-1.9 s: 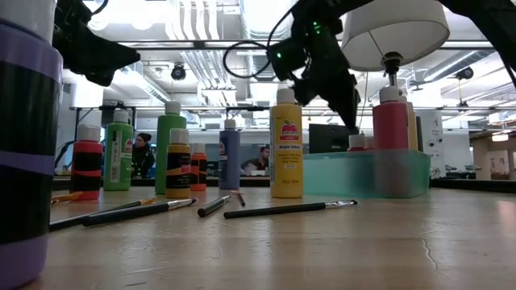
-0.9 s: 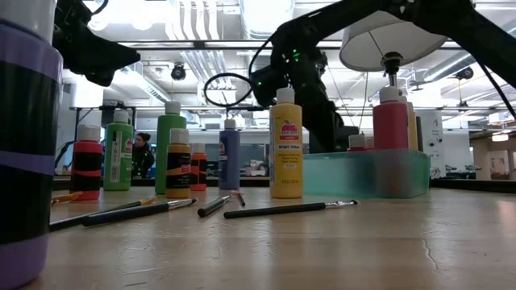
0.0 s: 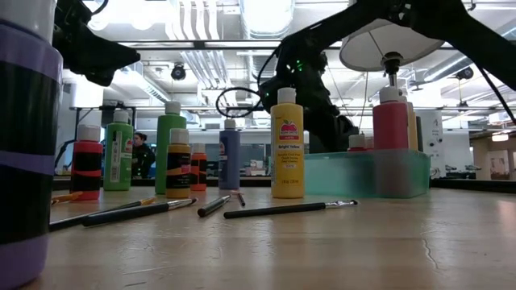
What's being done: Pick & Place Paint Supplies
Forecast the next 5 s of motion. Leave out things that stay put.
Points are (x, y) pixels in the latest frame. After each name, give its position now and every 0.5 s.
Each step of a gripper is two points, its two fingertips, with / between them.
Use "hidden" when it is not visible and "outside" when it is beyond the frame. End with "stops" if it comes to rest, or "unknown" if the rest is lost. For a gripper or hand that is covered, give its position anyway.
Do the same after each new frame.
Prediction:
robot's right gripper: (339, 157)/(339, 157) (356, 164)/(356, 164) (349, 163)/(349, 163) (354, 164)/(354, 164) (363, 168)/(363, 168) (361, 162)/(361, 162) (339, 119)/(339, 119) (292, 44)/(292, 44) (283, 3)/(283, 3) outside outside

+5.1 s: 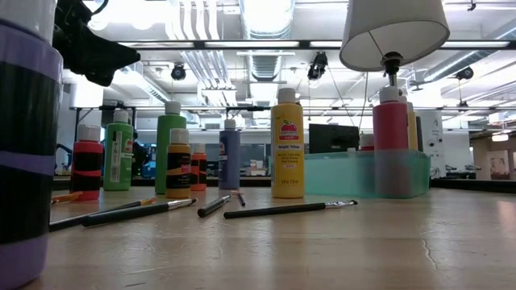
robot's left gripper: (141, 66)/(138, 62) (143, 65)/(140, 62) (147, 53)/(146, 48) (148, 54)/(146, 49) (148, 55)/(147, 50) (148, 53)/(147, 48) (148, 55)/(147, 50) (148, 56)/(148, 51) (149, 53)/(149, 48) (154, 49)/(154, 45) (164, 36)/(164, 32)
robot's right gripper: outside (383, 20)/(383, 20) (377, 12)/(377, 12) outside outside (345, 20)/(344, 21) (344, 9)/(344, 9) (384, 31)/(384, 32) (391, 50)/(391, 50) (396, 71)/(396, 71) (398, 83)/(398, 84)

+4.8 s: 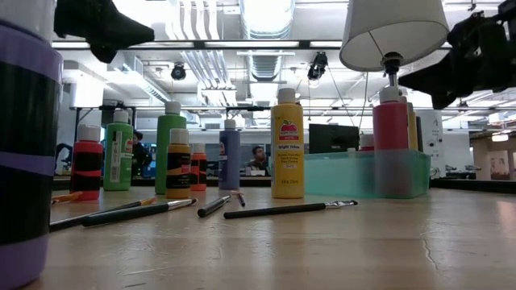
robot's left gripper: (160, 46)/(160, 42) (174, 28)/(174, 23) (206, 42)/(208, 40) (237, 37)/(243, 30) (241, 48)/(251, 43) (227, 39)/(236, 36) (214, 46)/(221, 43) (220, 62)/(226, 57) (218, 65)/(224, 59) (221, 81)/(225, 75) (218, 107)/(219, 103)
robot's right gripper: (398, 82)/(398, 82) (398, 85)/(398, 85) (412, 71)/(412, 71) (426, 64)/(426, 64) stops

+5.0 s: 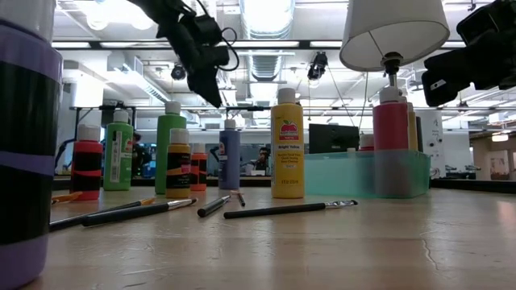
blue paint bottle: (229, 156) (229, 156) (229, 156) (229, 156) (229, 156) (236, 144) (254, 113) (278, 85) (309, 86) (330, 108) (332, 135)
robot's left gripper: (218, 107)/(219, 103) (220, 119)/(223, 115) (227, 120)/(230, 116) (229, 128)/(232, 125) (231, 127)/(233, 125) (230, 126)/(232, 124) (241, 102)/(243, 99) (271, 45)/(272, 40) (300, 57)/(301, 52) (324, 76)/(326, 72) (324, 102)/(326, 99)

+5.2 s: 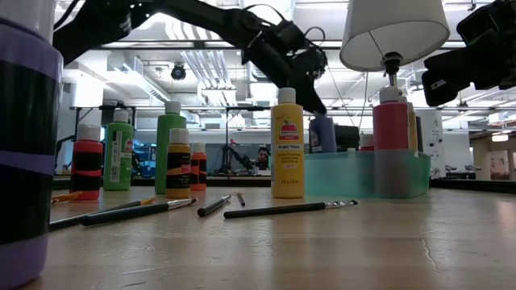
blue paint bottle: (323, 147) (320, 151) (320, 154) stops
robot's left gripper: (319, 112)/(322, 110) (316, 119)/(318, 117) (316, 119)/(319, 116) (317, 118)/(319, 116) (311, 119)/(314, 117) (312, 122)/(314, 120) (312, 117)/(316, 115) (296, 66)/(299, 62) (244, 35)/(242, 25) (185, 13)/outside (160, 57)/(153, 43)

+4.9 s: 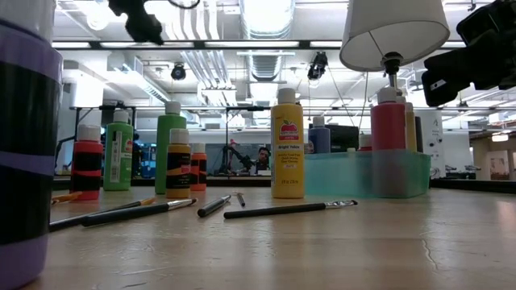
green paint bottle: (171, 150) (171, 150) (171, 150) (171, 150) (173, 150) (173, 150) (173, 148) (204, 104) (257, 72) (287, 93) (303, 131)
robot's left gripper: (161, 45)/(154, 31) (156, 92)/(153, 83) (168, 99)/(166, 91) (172, 111)/(171, 104) (178, 116)/(177, 111) (179, 115)/(178, 111) (179, 113)/(179, 109) (204, 71)/(204, 66) (252, 35)/(253, 31) (285, 62)/(286, 58) (298, 99)/(299, 96)

